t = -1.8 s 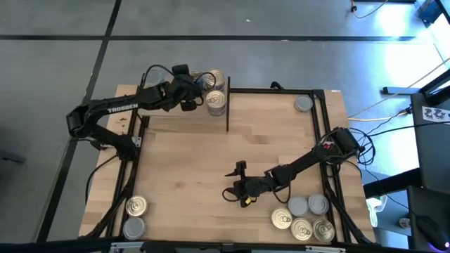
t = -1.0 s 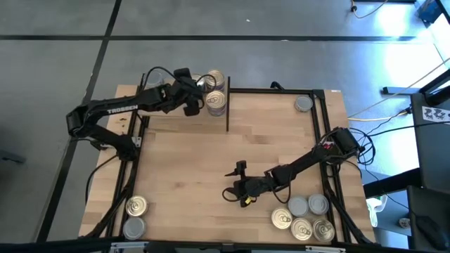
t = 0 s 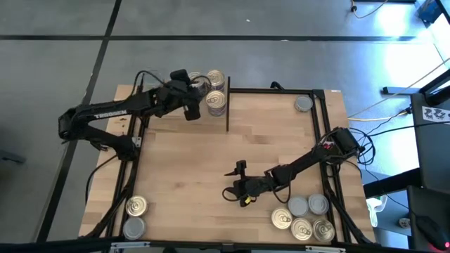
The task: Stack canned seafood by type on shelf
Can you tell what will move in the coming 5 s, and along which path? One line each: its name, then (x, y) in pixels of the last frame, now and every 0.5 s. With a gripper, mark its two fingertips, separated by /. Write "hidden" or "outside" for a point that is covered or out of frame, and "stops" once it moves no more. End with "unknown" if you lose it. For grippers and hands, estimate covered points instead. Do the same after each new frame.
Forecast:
gold-lidded can with pink-blue label: (281, 218) (281, 218) hidden hidden hidden hidden (233, 185) (233, 184) (232, 184) (232, 182) (233, 180)
robot's left gripper: (199, 83)/(203, 96) (198, 127)/(199, 141) (198, 158)/(197, 173) (203, 159)/(202, 173) (203, 159)/(203, 173) (203, 159)/(203, 174) (209, 165)/(209, 179) (224, 174)/(223, 185) (228, 178)/(228, 182) (228, 176)/(228, 177) (228, 174)/(228, 174)
robot's right gripper: (226, 189)/(225, 175) (225, 190)/(224, 176) (258, 203)/(256, 189) (284, 221)/(285, 213) (265, 205)/(265, 201) (239, 186)/(239, 183) (225, 181)/(225, 171) (247, 192)/(246, 179) (244, 192)/(244, 179) (240, 198)/(237, 186) (238, 192)/(235, 181)

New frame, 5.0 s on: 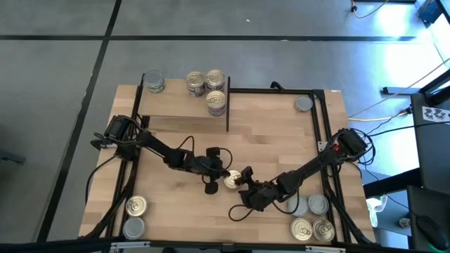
gold-lidded can with pink-blue label: (233, 180) (233, 177) (233, 177) (232, 177) (230, 175) (229, 172) (228, 171) (227, 172) stops
robot's left gripper: (228, 174)/(228, 174) (227, 173)/(227, 174) (227, 173)/(227, 173) (227, 173)/(227, 173) (226, 173)/(226, 174) (227, 165)/(227, 166) (225, 161)/(225, 162) (225, 163)/(225, 163) (224, 163)/(224, 163) (222, 159)/(222, 169) (216, 170)/(213, 183)
robot's right gripper: (238, 192)/(235, 181) (242, 188)/(237, 179) (240, 182)/(235, 175) (239, 188)/(234, 181) (239, 188)/(235, 180) (237, 183)/(233, 175) (235, 177)/(231, 169) (229, 173)/(227, 163) (228, 175)/(227, 167) (233, 175)/(233, 167) (223, 177)/(224, 169)

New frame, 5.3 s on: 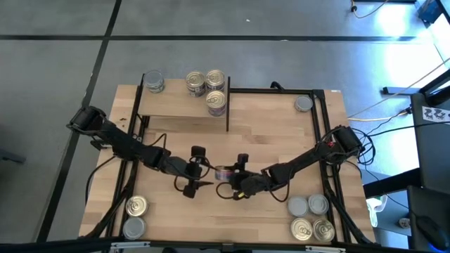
gold-lidded can with pink-blue label: (224, 174) (223, 170) (222, 167) (220, 163) (215, 158) (210, 153) (203, 137) (196, 110) (195, 105) stops
robot's left gripper: (217, 168)/(214, 181) (215, 163)/(213, 176) (215, 166)/(213, 179) (214, 157)/(214, 170) (215, 161)/(215, 174) (214, 162)/(213, 171) (197, 131)/(199, 140) (192, 107)/(194, 115) (191, 101)/(194, 109) (194, 104)/(199, 117) (196, 117)/(200, 131)
robot's right gripper: (223, 178)/(223, 169) (223, 174)/(224, 166) (220, 174)/(222, 165) (221, 171)/(222, 162) (216, 172)/(217, 163) (220, 179)/(221, 163) (235, 182)/(237, 166) stops

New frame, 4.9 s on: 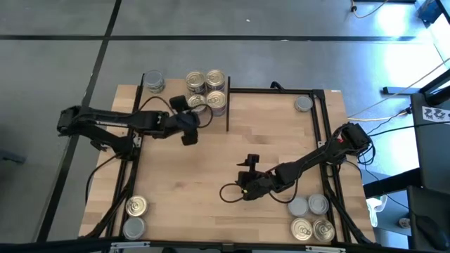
gold-lidded can with pink-blue label: (301, 228) (301, 228) (301, 228) (301, 228) (301, 229) (289, 223) (258, 208) (236, 174) (231, 164) stops
robot's left gripper: (196, 109)/(200, 123) (208, 156)/(207, 171) (207, 160)/(206, 174) (206, 160)/(206, 175) (205, 160)/(205, 174) (205, 160)/(205, 174) (205, 160)/(205, 174) (205, 159)/(206, 173) (210, 157)/(210, 171) (226, 158)/(226, 167) (226, 159)/(226, 162)
robot's right gripper: (235, 181)/(237, 165) (244, 187)/(244, 171) (296, 208)/(300, 193) (319, 209)/(323, 193) (298, 239)/(307, 227) (290, 243)/(298, 231) (260, 218)/(266, 207) (236, 184)/(242, 172) (236, 177)/(239, 163) (249, 179)/(251, 164) (248, 181)/(249, 166)

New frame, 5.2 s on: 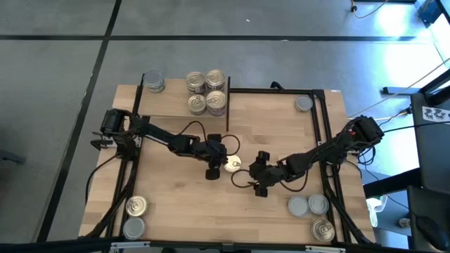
gold-lidded can with pink-blue label: (232, 164) (231, 162) (231, 162) (230, 162) (229, 162) (229, 163) (228, 164) (227, 166) (226, 167) (224, 168) (222, 169)
robot's left gripper: (226, 160)/(226, 162) (224, 161)/(224, 161) (223, 162)/(223, 162) (222, 162)/(222, 162) (222, 162)/(222, 162) (222, 161)/(222, 161) (224, 156)/(224, 160) (218, 157)/(217, 168) (212, 164)/(211, 177) stops
robot's right gripper: (248, 182)/(249, 167) (243, 181)/(243, 165) (240, 176)/(238, 162) (241, 172)/(235, 162) (239, 165)/(233, 156) (233, 170)/(228, 162) (230, 171)/(228, 163) (228, 174)/(228, 165) (226, 175)/(226, 165) (223, 180)/(222, 171) (220, 177)/(220, 168)

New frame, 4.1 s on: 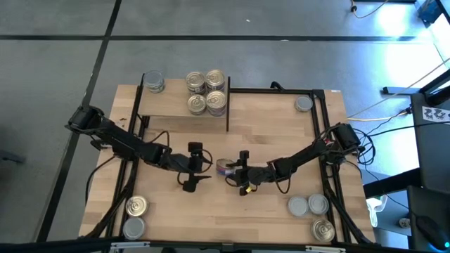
gold-lidded can with pink-blue label: (226, 167) (224, 168) (221, 169) (219, 170) (217, 169) (215, 167) (205, 149) (199, 120) (195, 102) stops
robot's left gripper: (212, 164)/(210, 176) (213, 164)/(211, 176) (213, 165)/(211, 177) (214, 165)/(212, 177) (215, 165)/(213, 176) (215, 165)/(213, 174) (200, 143)/(202, 153) (191, 107)/(194, 116) (194, 97)/(197, 105) (194, 95)/(197, 104) (196, 97)/(200, 109)
robot's right gripper: (226, 175)/(226, 166) (222, 181)/(222, 171) (219, 176)/(220, 166) (219, 174)/(219, 165) (217, 175)/(217, 165) (217, 179)/(218, 161) (221, 179)/(221, 164) (222, 179)/(221, 164) (223, 179)/(222, 164) (225, 186)/(222, 171) (225, 187)/(222, 172)

